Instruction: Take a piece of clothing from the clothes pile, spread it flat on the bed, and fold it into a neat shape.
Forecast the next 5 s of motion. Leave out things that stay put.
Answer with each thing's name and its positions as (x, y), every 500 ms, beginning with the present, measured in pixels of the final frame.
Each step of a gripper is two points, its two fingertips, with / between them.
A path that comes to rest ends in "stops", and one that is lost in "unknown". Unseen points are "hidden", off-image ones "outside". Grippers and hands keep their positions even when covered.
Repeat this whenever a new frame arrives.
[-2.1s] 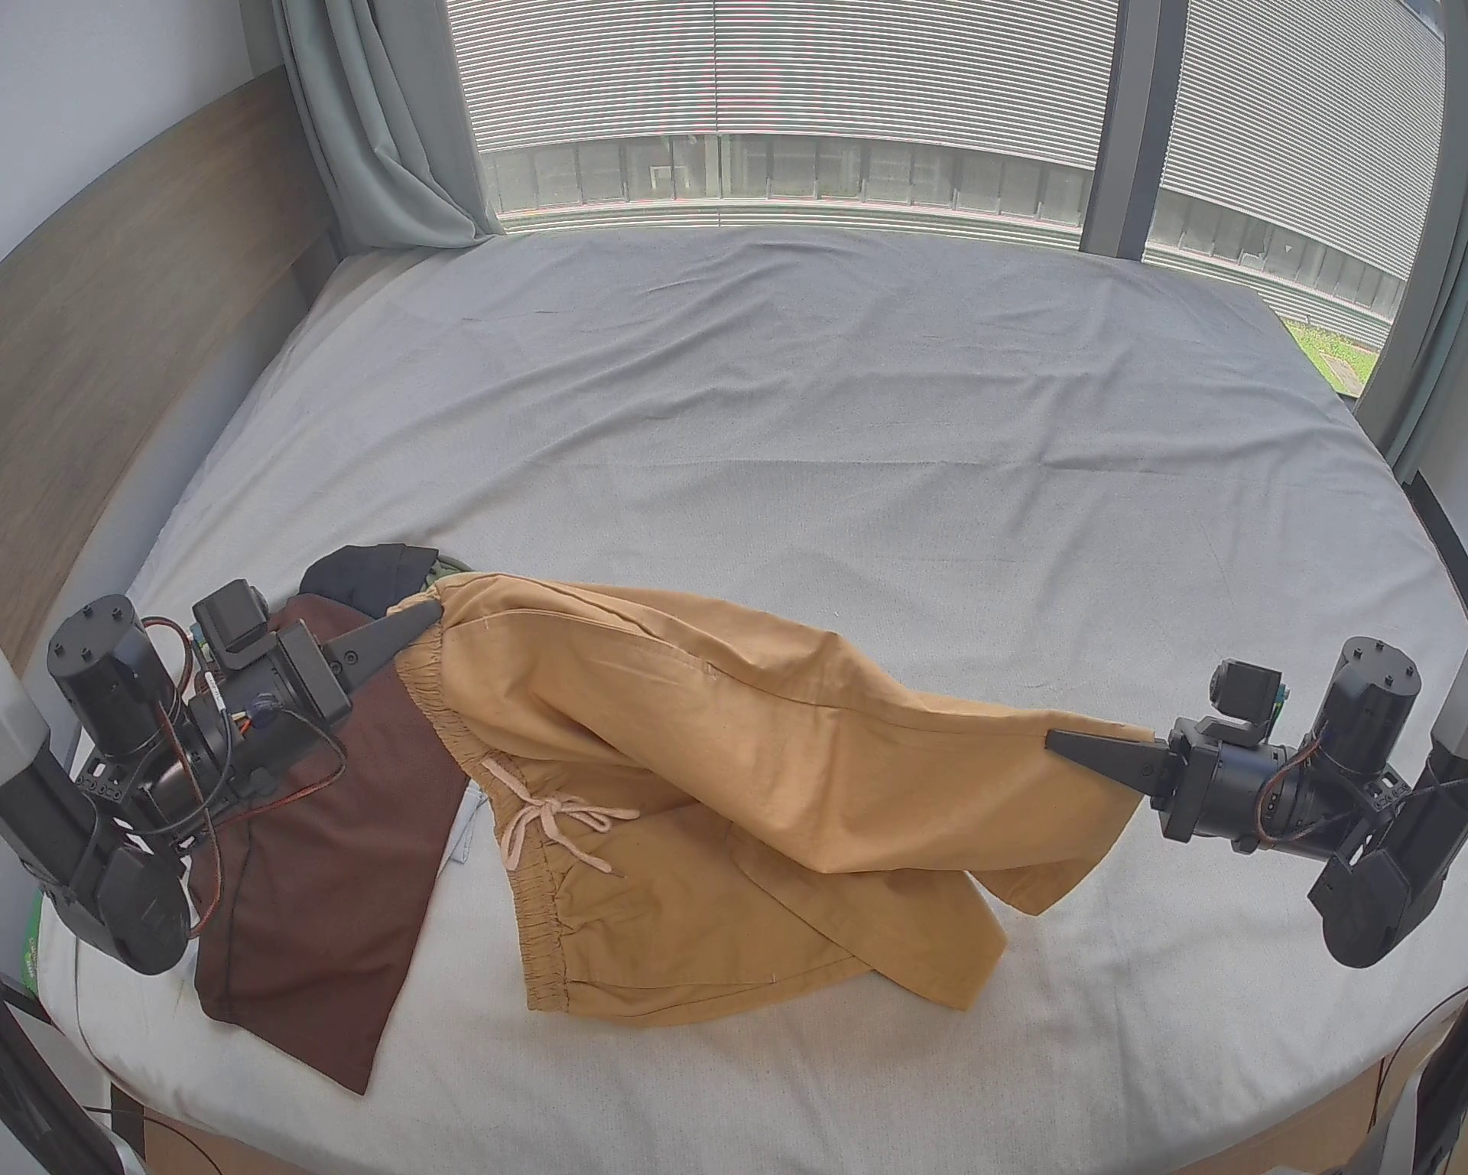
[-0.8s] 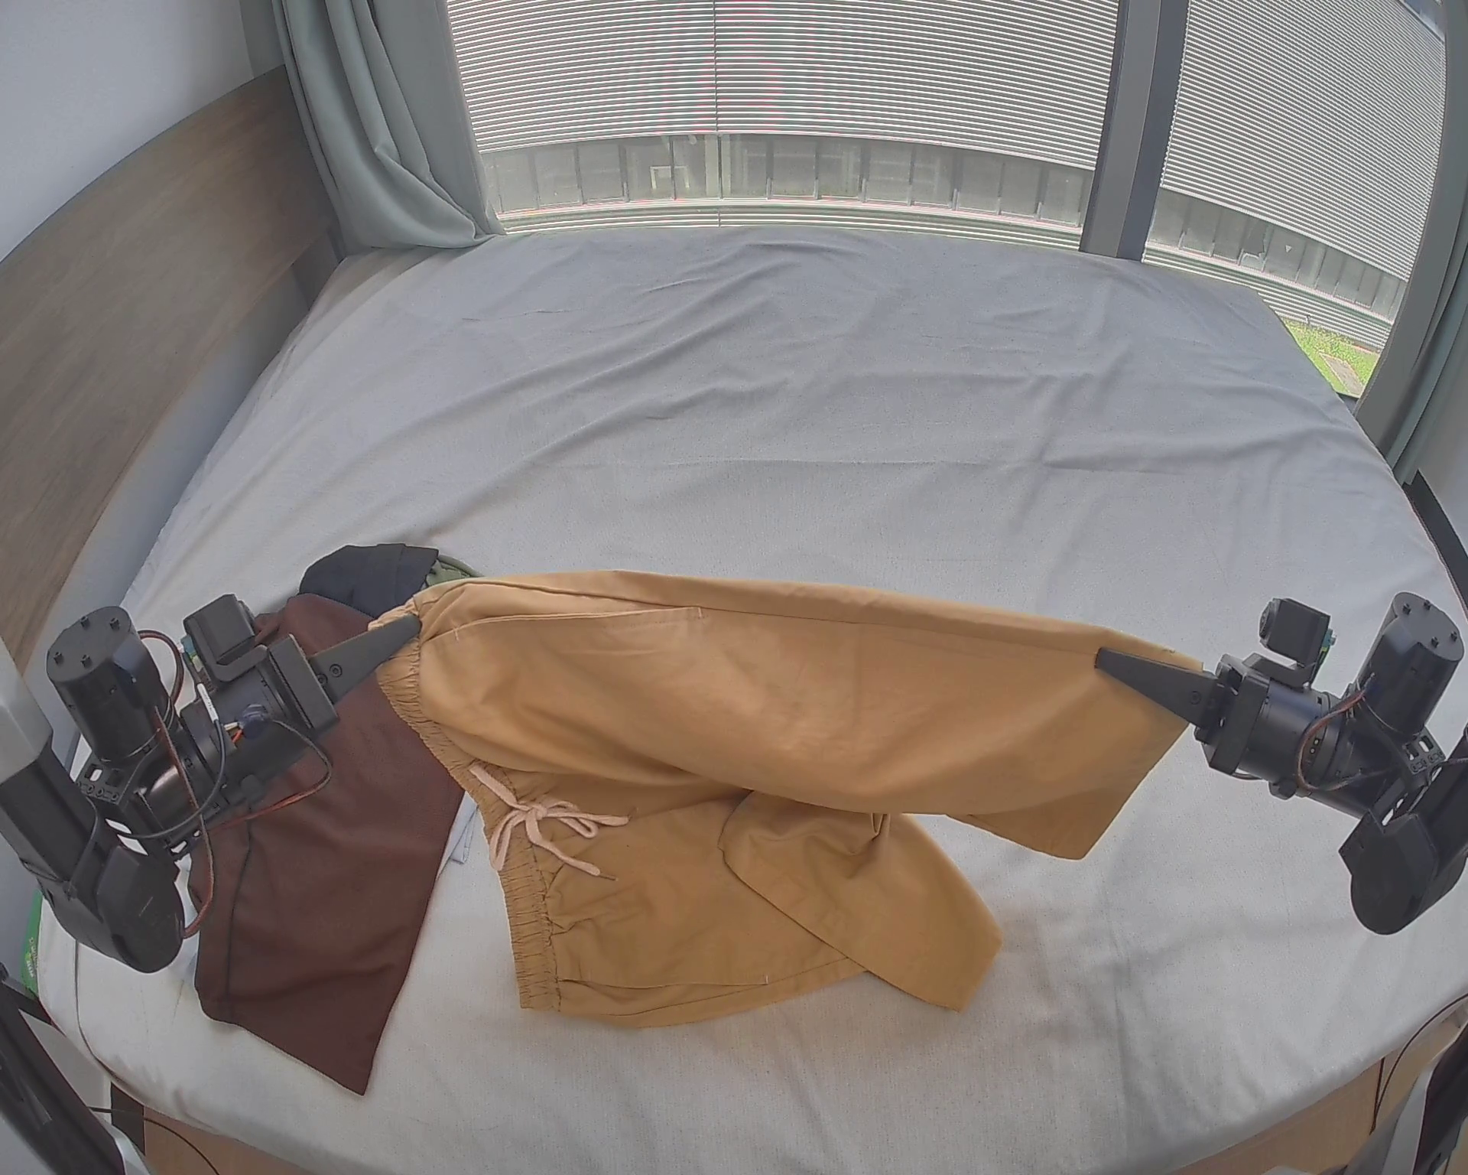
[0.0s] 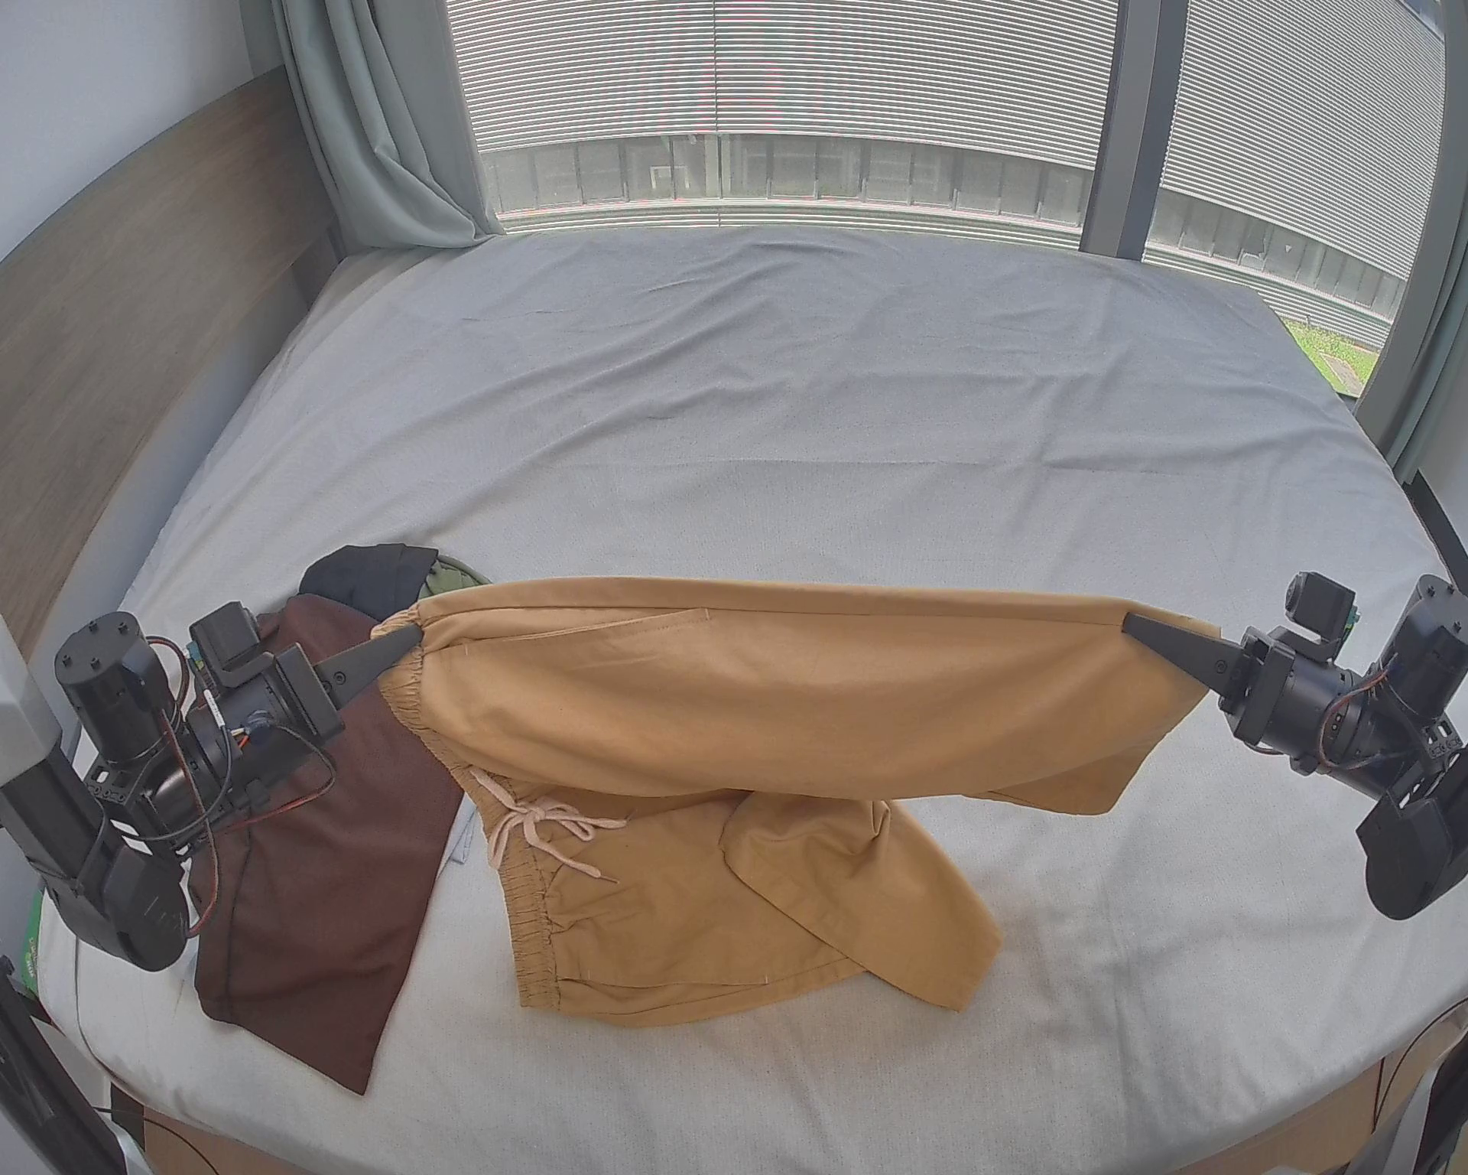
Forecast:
tan drawstring shorts: (757, 766) (756, 763) (755, 760) (757, 747) (750, 733) (748, 732) (746, 729) (743, 725) (742, 720) stops
robot's left gripper: (412, 637)/(414, 635) (411, 635)/(413, 633) (409, 622)/(411, 621) (410, 611)/(412, 609) (432, 609)/(434, 607) (443, 607)/(445, 605) (449, 608)/(452, 606) (452, 592)/(454, 590) (453, 579)/(456, 577) (468, 576)/(470, 574) (478, 577)/(480, 575)
robot's right gripper: (1131, 618)/(1131, 617) (1133, 615)/(1134, 615) (1130, 617)/(1131, 617) (1110, 570)/(1111, 571) (1079, 530)/(1080, 530) (1058, 523)/(1058, 524) (1042, 512)/(1043, 513) (1017, 501)/(1018, 501) (1000, 483)/(1001, 484) (983, 479)/(983, 480) (971, 471)/(972, 472)

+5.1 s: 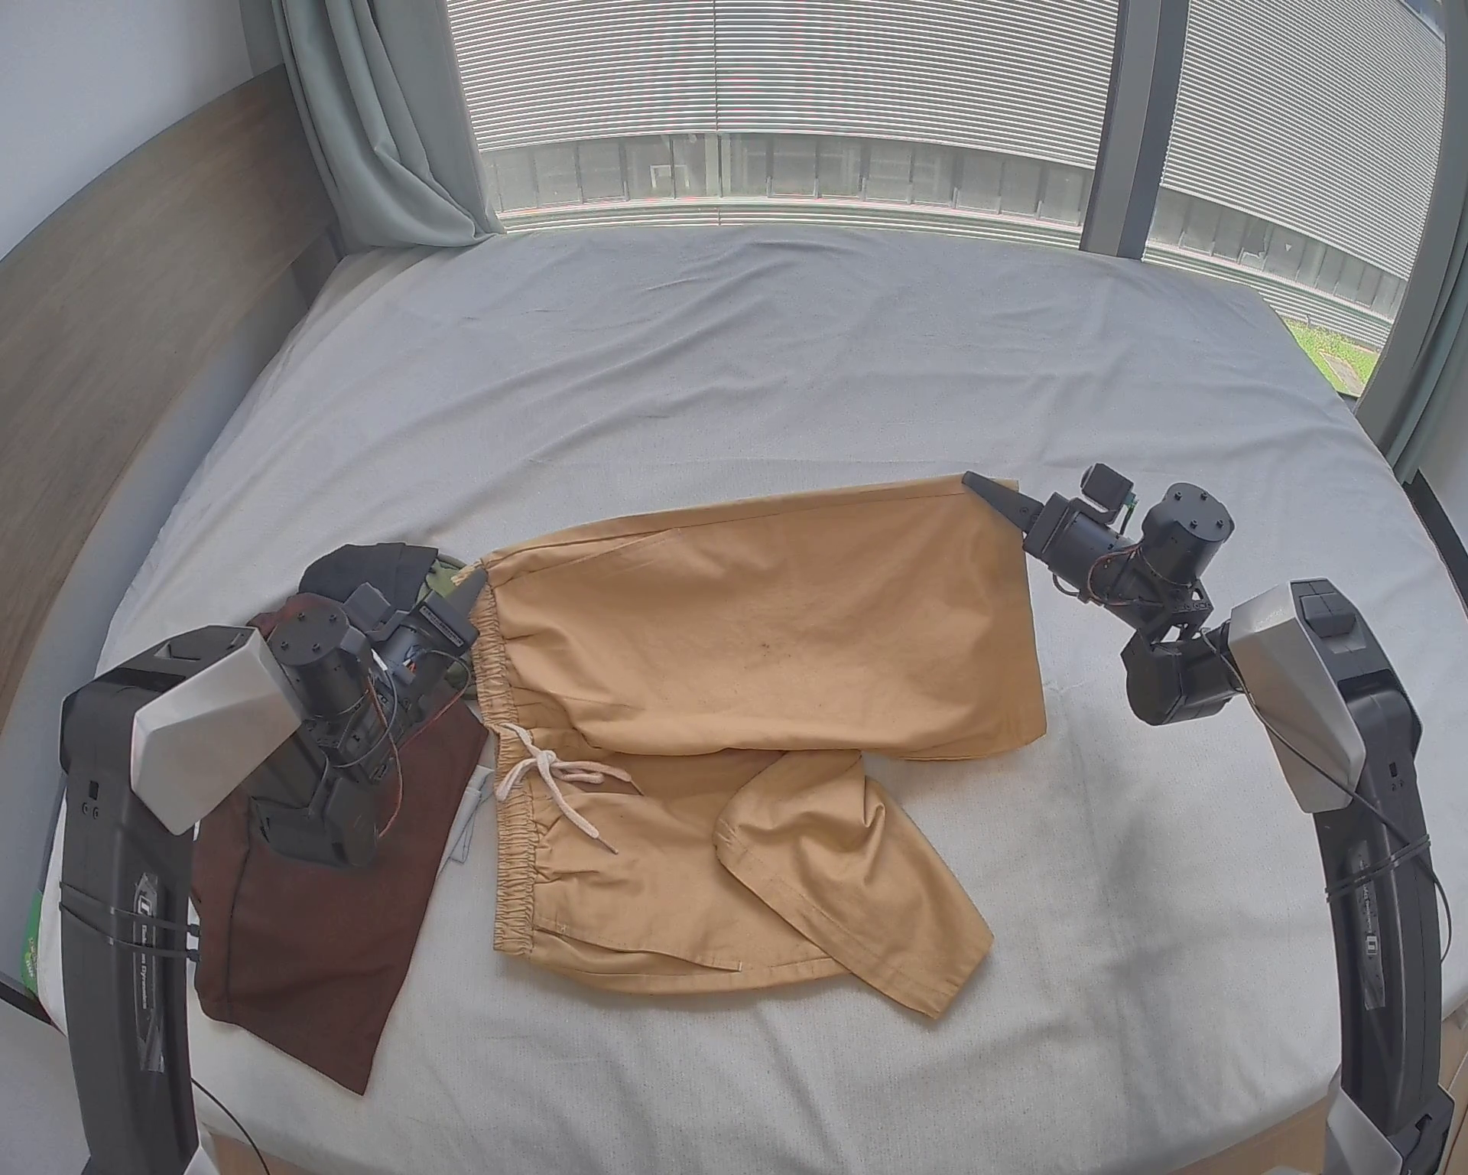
tan drawstring shorts: (739, 714) (739, 718) (729, 750) stops
robot's left gripper: (479, 580)/(482, 577) (473, 589)/(490, 573) (466, 618)/(510, 572) (457, 666)/(508, 626) (435, 716)/(485, 689) (483, 708)/(533, 706) (547, 763)/(608, 779) (598, 793)/(661, 802) (654, 808)/(716, 807) (679, 828)/(742, 824) (705, 861)/(770, 859)
robot's right gripper: (969, 477)/(970, 477) (971, 458)/(980, 465) (964, 465)/(990, 485) (973, 519)/(998, 539) (925, 595)/(959, 592) (947, 649)/(982, 633) (986, 624)/(1019, 611) (998, 614)/(1030, 603) (1004, 609)/(1036, 600) (1005, 606)/(1037, 598) (1008, 597)/(1040, 589)

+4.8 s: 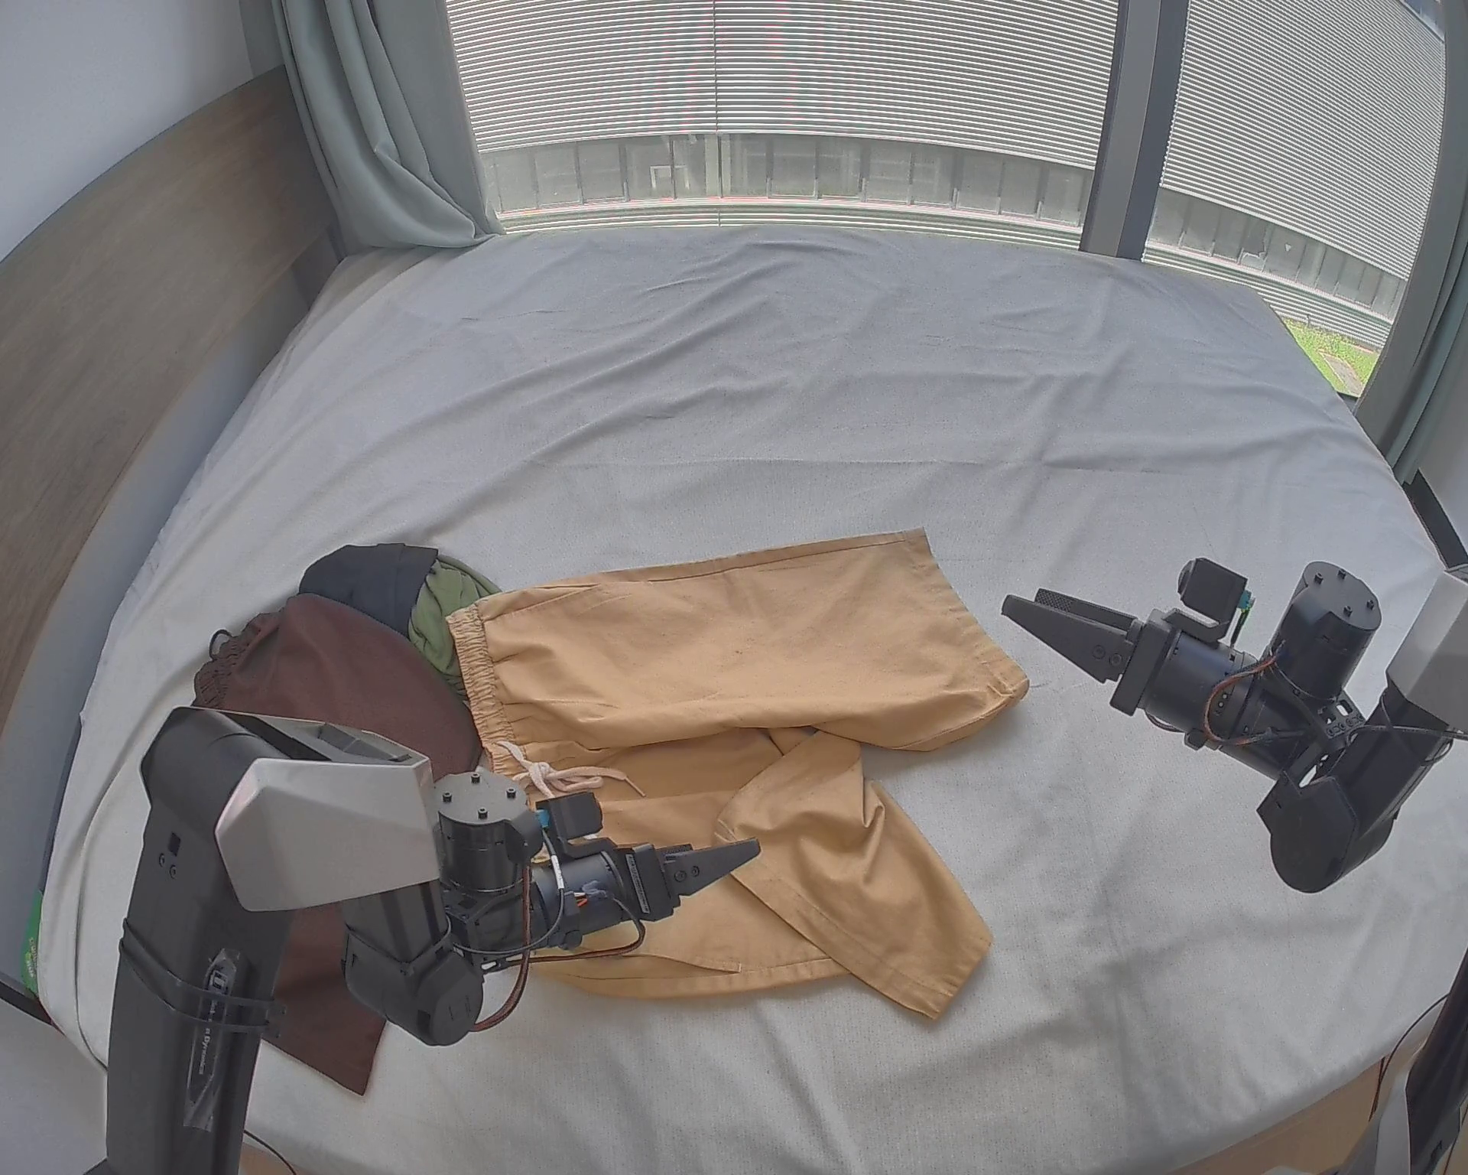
robot's left gripper: (691, 852)/(756, 849) (721, 848)/(785, 843) (742, 848)/(778, 845) (773, 817)/(776, 817) (883, 777)/(886, 777) (926, 754)/(934, 752) (937, 783)/(1005, 766) (970, 786)/(1042, 770) (944, 756)/(1018, 736) stops
robot's right gripper: (1008, 601)/(1040, 593) (1008, 597)/(1040, 589) (1009, 592)/(1040, 585) (1010, 588)/(1042, 580) (1018, 581)/(1049, 574) (1017, 580)/(1049, 574) (1020, 579)/(1052, 573) (1031, 582)/(1062, 577) (1024, 601)/(1055, 594) (985, 744)/(1024, 702) (932, 836)/(973, 780)

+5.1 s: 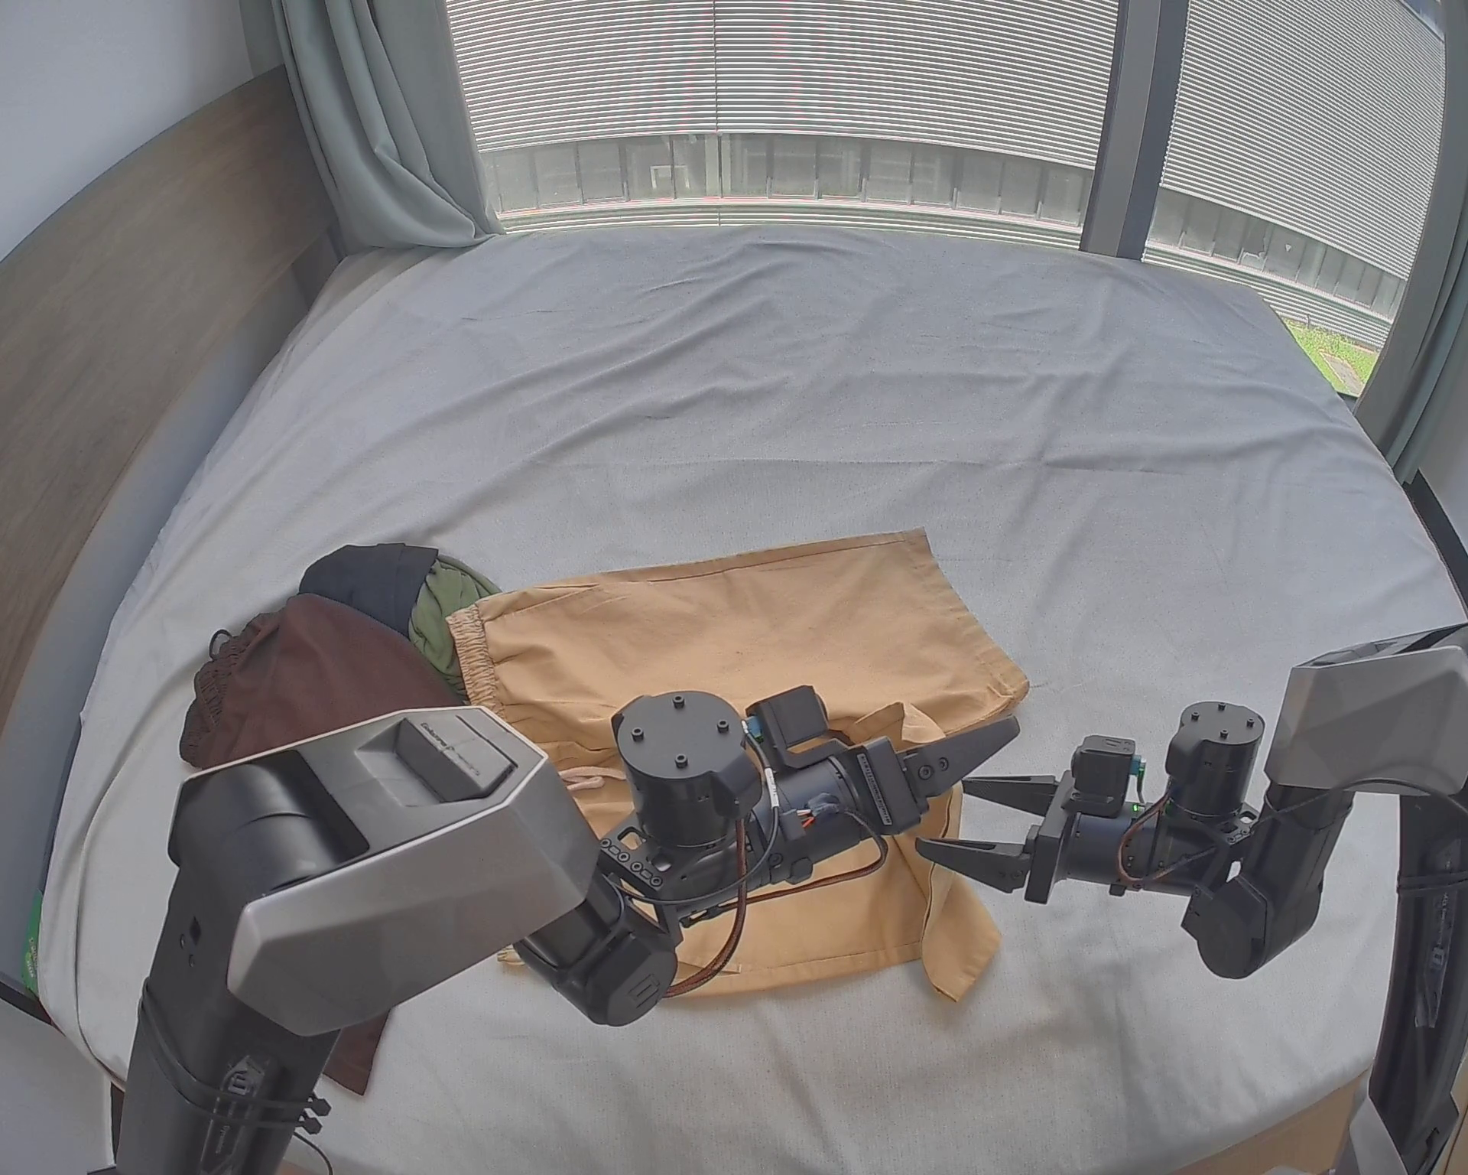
tan drawstring shorts: (736, 750) (741, 753) (745, 755) (750, 757) (756, 760) stops
robot's left gripper: (937, 748)/(1011, 728) (939, 747)/(1013, 727) (865, 741)/(938, 722) (733, 720)/(803, 706) (636, 740)/(695, 731) (538, 744)/(596, 745) (532, 761)/(592, 768) (528, 768)/(588, 774) (510, 778)/(564, 785) (493, 811)/(547, 816) (483, 850)/(540, 867)
robot's right gripper: (921, 837)/(964, 780) (935, 801)/(939, 797) (963, 783)/(966, 780) (983, 767)/(985, 764) (1005, 751)/(1007, 749) (1020, 740)/(1023, 738) (1024, 738)/(1030, 734) (1035, 714)/(1083, 683) (1044, 763)/(1091, 723) stops

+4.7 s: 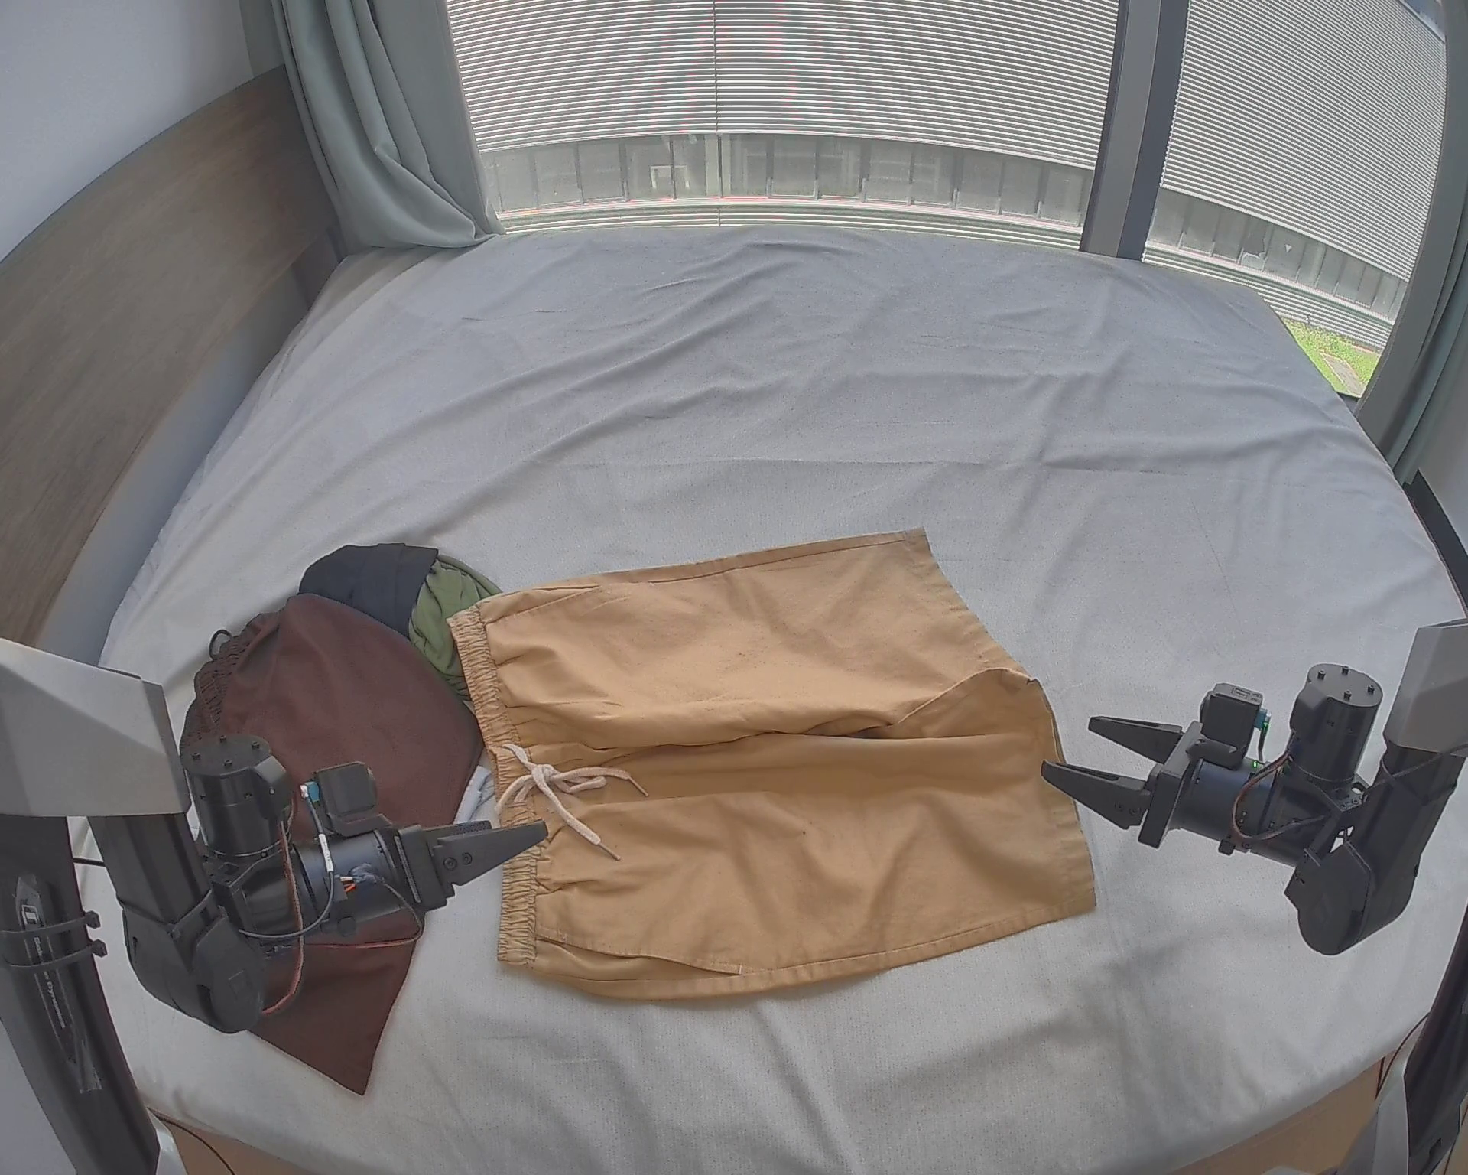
tan drawstring shorts: (766, 766) (766, 766) (766, 766) (766, 766) (766, 766) (766, 766) (766, 766) (766, 766) (767, 775) (770, 797) (778, 816)
robot's left gripper: (489, 828)/(542, 832) (484, 874)/(541, 891) (491, 912)/(548, 928) (513, 946)/(570, 962) (541, 954)/(545, 955) (542, 957)/(546, 958) (542, 958)/(546, 959) (544, 959)/(549, 961) (543, 969)/(548, 971) (523, 1000)/(528, 1002) (510, 1022)/(515, 1024)
robot's right gripper: (1046, 763)/(1093, 720) (1044, 764)/(1092, 722) (1043, 767)/(1091, 725) (1043, 770)/(1090, 729) (1042, 801)/(1089, 756) (1042, 873)/(1090, 833) (1046, 896)/(1094, 862) (1036, 905)/(1080, 875) (1054, 891)/(1057, 889) (1057, 945)/(1060, 942) (1067, 979)/(1070, 976)

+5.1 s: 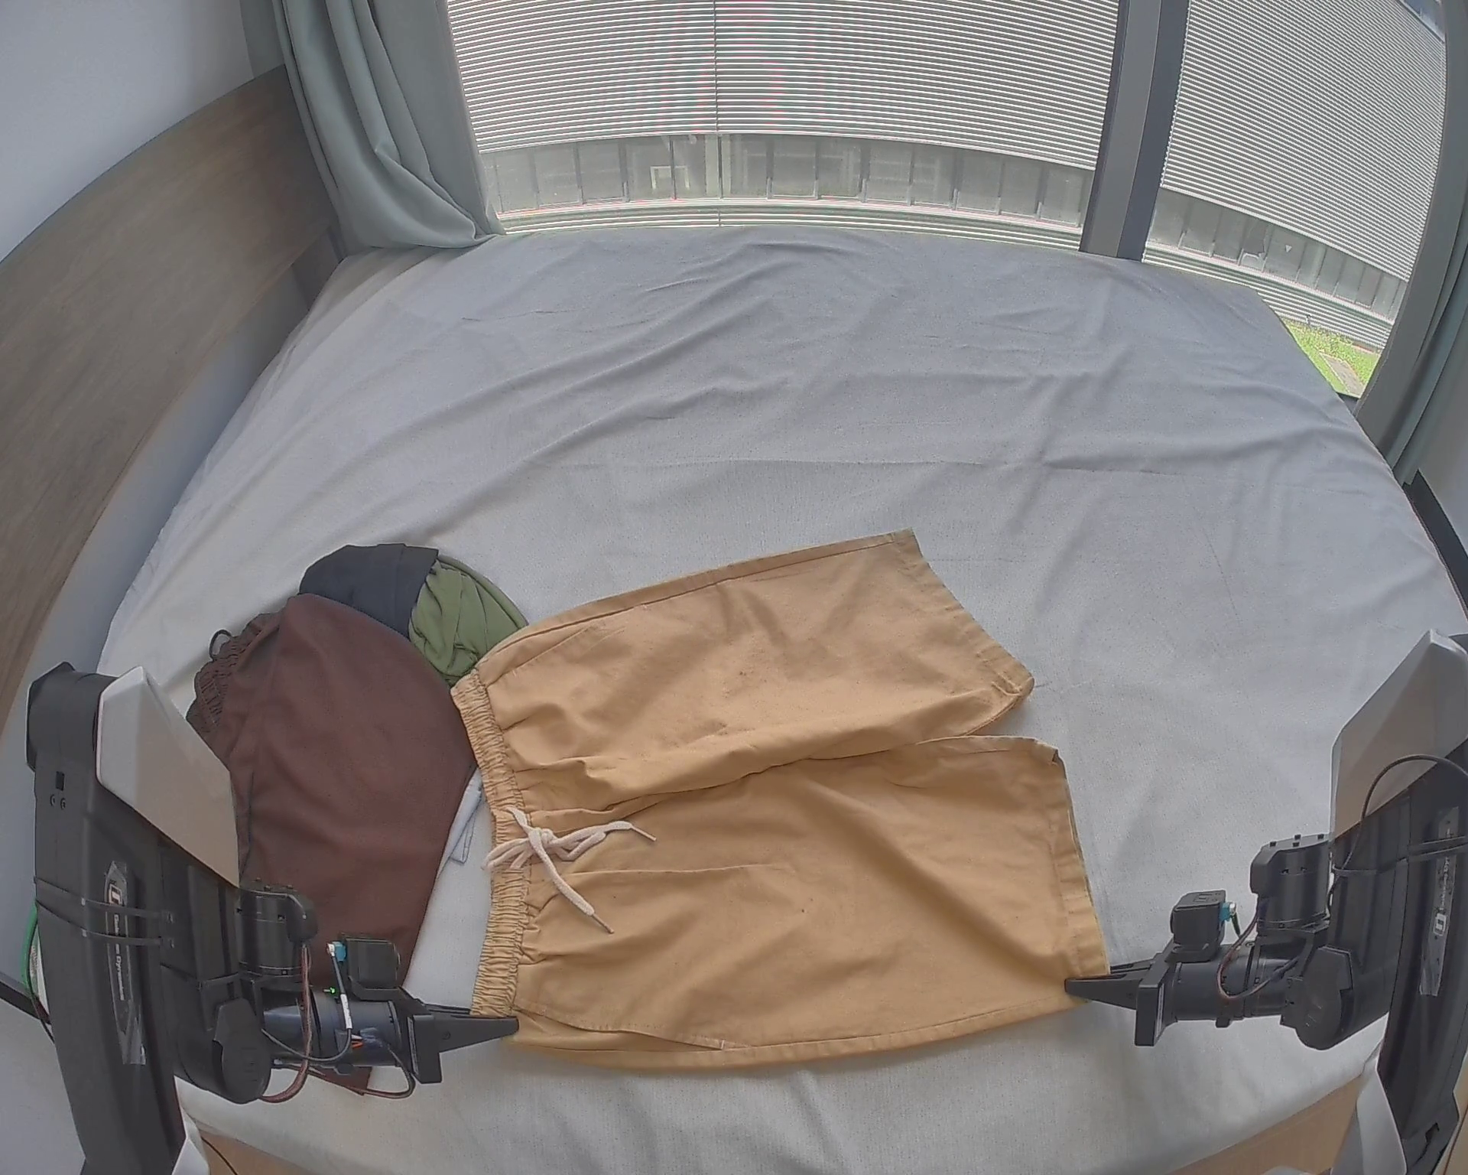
tan drawstring shorts: (780, 819) (778, 821) (776, 823) (772, 802) (774, 776) (774, 751) (772, 727) (774, 705) (778, 693) (776, 683) (769, 681)
robot's left gripper: (510, 1025)/(514, 1028) (505, 1055)/(509, 1058) (507, 1036)/(511, 1040) (513, 951)/(517, 954) (509, 864)/(512, 866) (504, 839)/(508, 840) (498, 808)/(501, 809) (491, 754)/(495, 753) (483, 718)/(487, 717) (477, 707)/(481, 705) (470, 693)/(474, 691)
robot's right gripper: (1069, 981)/(1072, 978) (1074, 992)/(1077, 988) (1078, 947)/(1080, 944) (1082, 867)/(1084, 864) (1082, 835)/(1084, 833) (1090, 810)/(1092, 807) (1079, 703)/(1081, 702) (1067, 627)/(1070, 626) (1053, 562)/(1055, 561) (1031, 513)/(1033, 513) (998, 502)/(1000, 502)

